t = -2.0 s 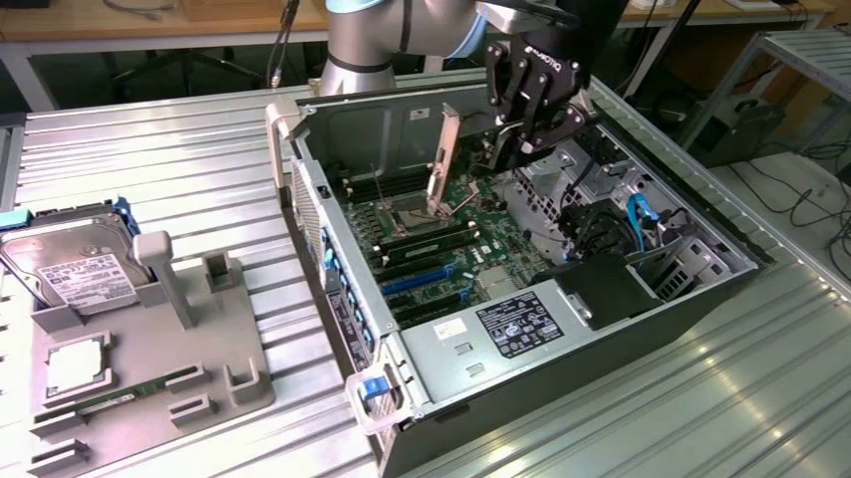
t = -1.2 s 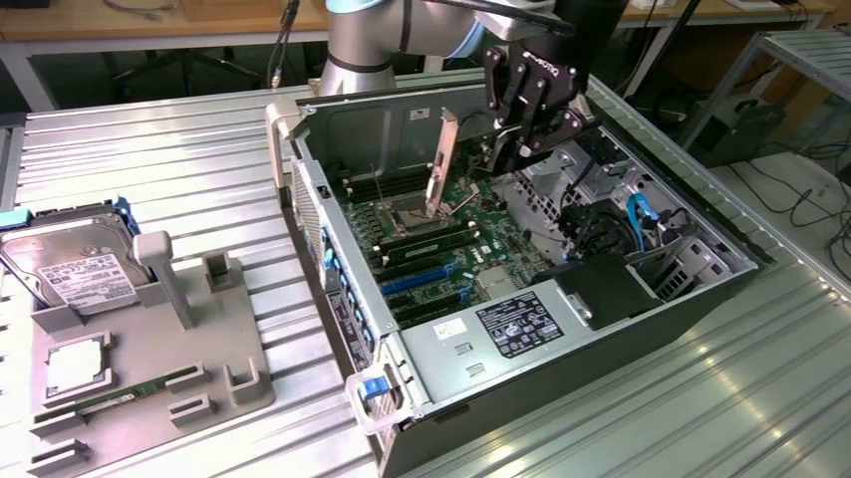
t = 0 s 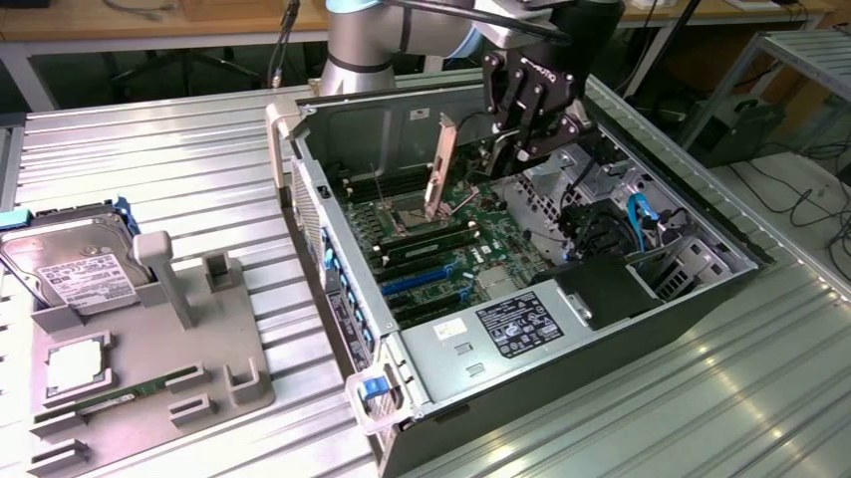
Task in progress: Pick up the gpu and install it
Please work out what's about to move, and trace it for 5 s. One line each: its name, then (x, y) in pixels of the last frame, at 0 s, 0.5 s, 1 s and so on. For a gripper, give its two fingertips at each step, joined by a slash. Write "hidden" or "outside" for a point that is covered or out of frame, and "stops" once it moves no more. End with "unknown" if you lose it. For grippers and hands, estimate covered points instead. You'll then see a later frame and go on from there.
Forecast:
gripper: (499, 160)/(510, 171) (498, 161)/(509, 172) (498, 161)/(508, 172) (497, 162)/(507, 173) (496, 162)/(506, 173) (495, 163)/(505, 174) (494, 165)/(504, 176) (493, 168)/(503, 179) stops

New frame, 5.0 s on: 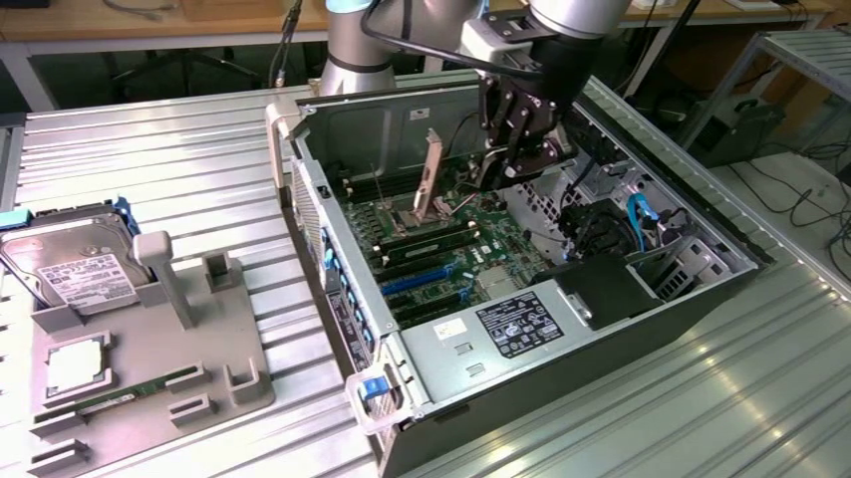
graphics card with metal bracket: (453, 185) (449, 187) (445, 189) (441, 191) (434, 194) (430, 198) (427, 202) (425, 204) (424, 206) stops
gripper: (491, 174)/(500, 185) (490, 175)/(498, 187) (484, 177)/(492, 188) (477, 179)/(486, 191) (472, 181)/(480, 193) (467, 183)/(476, 195) (464, 187)/(472, 199) (462, 191)/(470, 203) (460, 193)/(468, 205) stops

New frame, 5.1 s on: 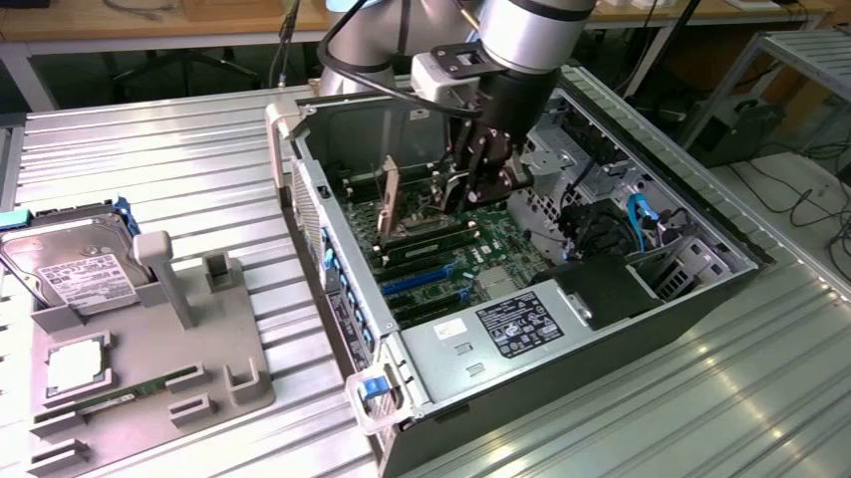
graphics card with metal bracket: (420, 210) (419, 212) (417, 214) (416, 216) (415, 218) (414, 219) (413, 221) (412, 223) (411, 226) (411, 230) (410, 235)
gripper: (457, 197)/(465, 209) (455, 199)/(463, 211) (454, 201)/(462, 212) (453, 202)/(460, 214) (452, 204)/(459, 216) (450, 206)/(457, 218) (449, 208)/(456, 220) (448, 211)/(455, 223) (447, 216)/(454, 228) (445, 221)/(452, 232) (444, 225)/(451, 236)

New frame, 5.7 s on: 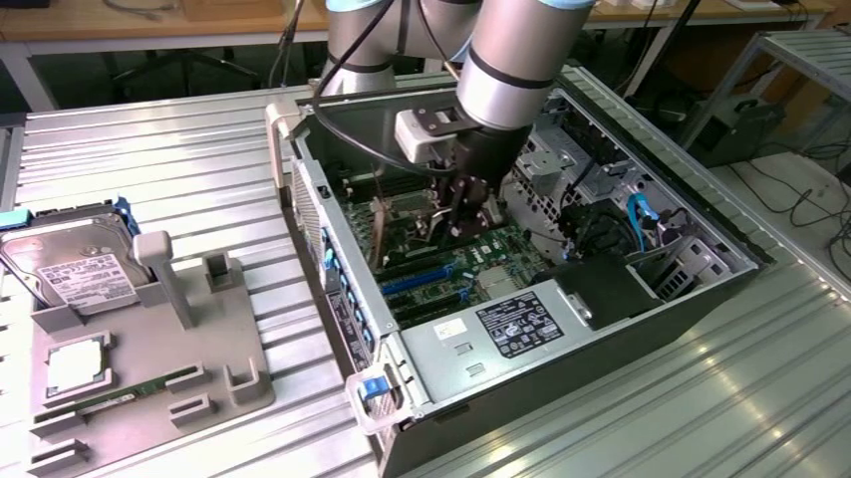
graphics card with metal bracket: (408, 240) (407, 243) (407, 245) (407, 246) (407, 247) (406, 248) (406, 251) (406, 254) (406, 256) (402, 260) (399, 263)
gripper: (442, 229)/(449, 241) (440, 233)/(447, 244) (440, 235)/(446, 246) (440, 236)/(447, 247) (440, 238)/(446, 249) (439, 240)/(445, 251) (439, 243)/(445, 254) (441, 247)/(447, 259) (439, 250)/(445, 262) (435, 253)/(441, 265) (432, 255)/(438, 267)

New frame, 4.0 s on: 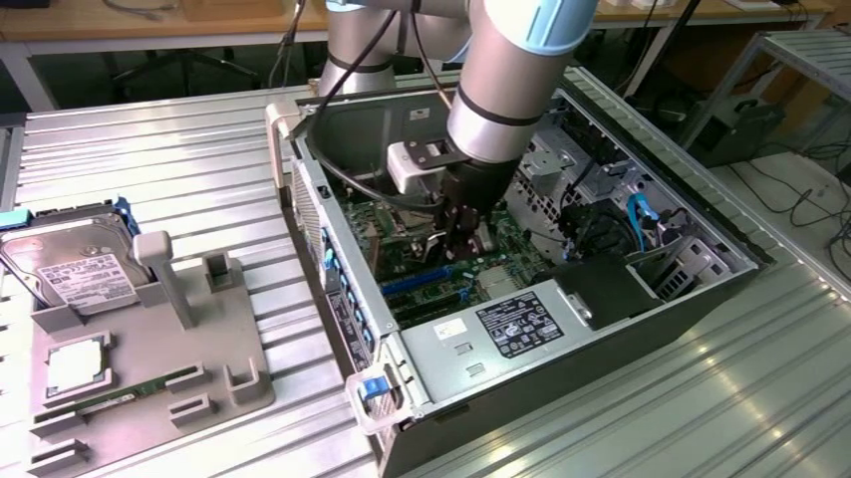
graphics card with metal bracket: (406, 256) (402, 260) (399, 263) (396, 264) (395, 266) (394, 268) stops
gripper: (439, 250)/(445, 262) (435, 253)/(441, 265) (432, 255)/(438, 267) (430, 257)/(436, 269) (427, 258)/(433, 271) (424, 260)/(430, 272) (423, 262)/(429, 274) stops

